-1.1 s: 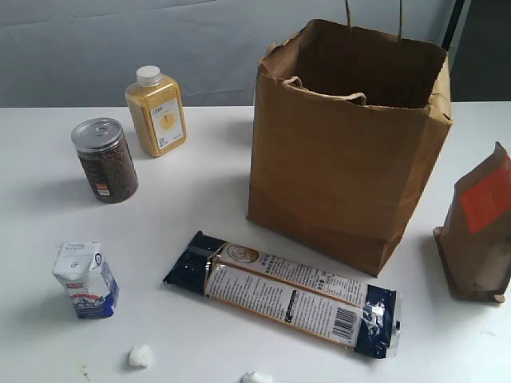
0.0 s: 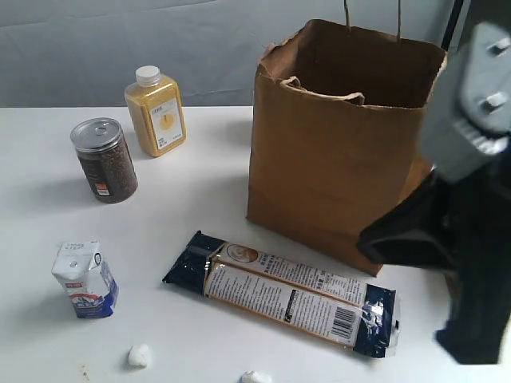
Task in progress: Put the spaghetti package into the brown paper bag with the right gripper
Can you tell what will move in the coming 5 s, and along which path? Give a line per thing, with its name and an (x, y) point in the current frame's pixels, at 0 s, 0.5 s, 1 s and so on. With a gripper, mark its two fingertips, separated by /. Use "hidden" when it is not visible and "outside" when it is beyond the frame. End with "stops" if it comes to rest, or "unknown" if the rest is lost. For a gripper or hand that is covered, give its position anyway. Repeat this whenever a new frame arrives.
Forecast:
blue and white spaghetti package: (282, 293) (282, 293) (282, 293) (271, 277) (211, 198) (152, 120) hidden hidden hidden (385, 10) (373, 53)
brown paper bag with handles: (348, 145) (348, 145) (350, 143) (358, 137) (357, 137) (356, 138) (355, 137) (354, 136) (353, 136) (356, 137) (359, 143)
robot's right gripper: (363, 247)/(363, 247) (258, 344)/(305, 275) (222, 298)/(270, 247) (251, 318)/(291, 273) (240, 314)/(257, 294) (136, 114)/(167, 97) outside outside outside outside (351, 25)/(376, 18)

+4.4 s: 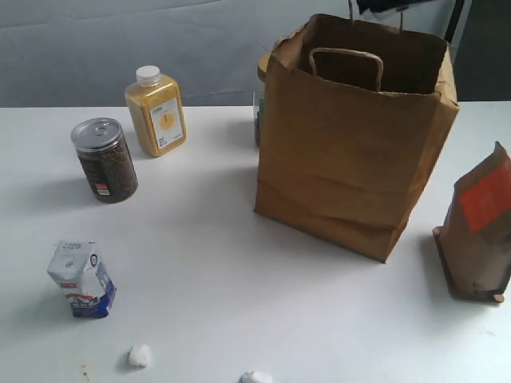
blue and white spaghetti package: (387, 2) (375, 45) (363, 88) hidden hidden hidden hidden hidden hidden hidden hidden
brown paper bag with handles: (355, 136) (358, 142) (362, 147) (359, 153) (357, 158) stops
robot's right gripper: outside (352, 0)/outside (349, 74)/(383, 65) outside outside outside outside outside stops

